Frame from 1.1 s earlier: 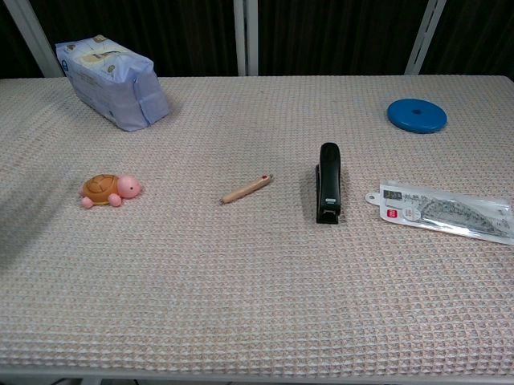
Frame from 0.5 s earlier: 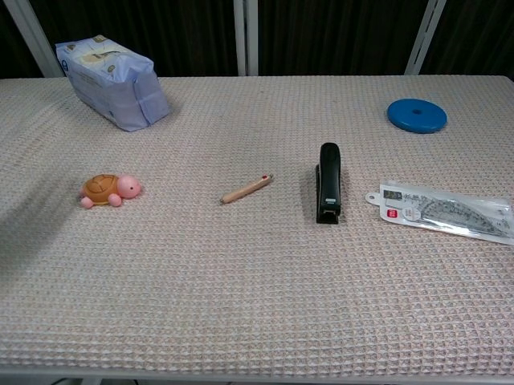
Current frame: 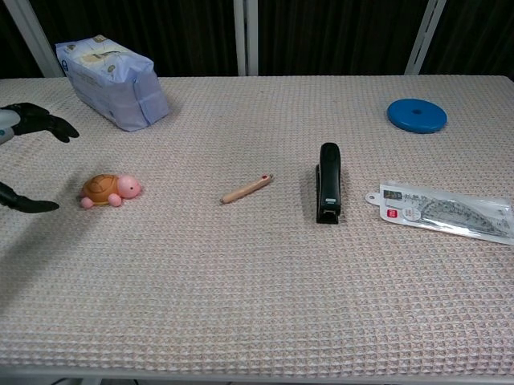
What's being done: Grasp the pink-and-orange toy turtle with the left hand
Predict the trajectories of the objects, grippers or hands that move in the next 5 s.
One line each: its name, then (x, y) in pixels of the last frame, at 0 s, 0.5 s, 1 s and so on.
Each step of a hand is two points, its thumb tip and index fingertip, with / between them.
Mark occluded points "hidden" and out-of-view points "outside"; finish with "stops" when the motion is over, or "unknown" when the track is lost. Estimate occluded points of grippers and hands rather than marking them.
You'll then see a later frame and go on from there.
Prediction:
left robot hand: (59, 206)/(68, 141) (79, 207)/(85, 154) (87, 205)/(92, 166) (91, 203)/(94, 175) (96, 200)/(91, 182) (94, 196)/(80, 188) (90, 194)/(105, 153) (107, 196)/(116, 163) (107, 195)/(108, 176) (107, 195)/(104, 174) (104, 198)/(104, 172)

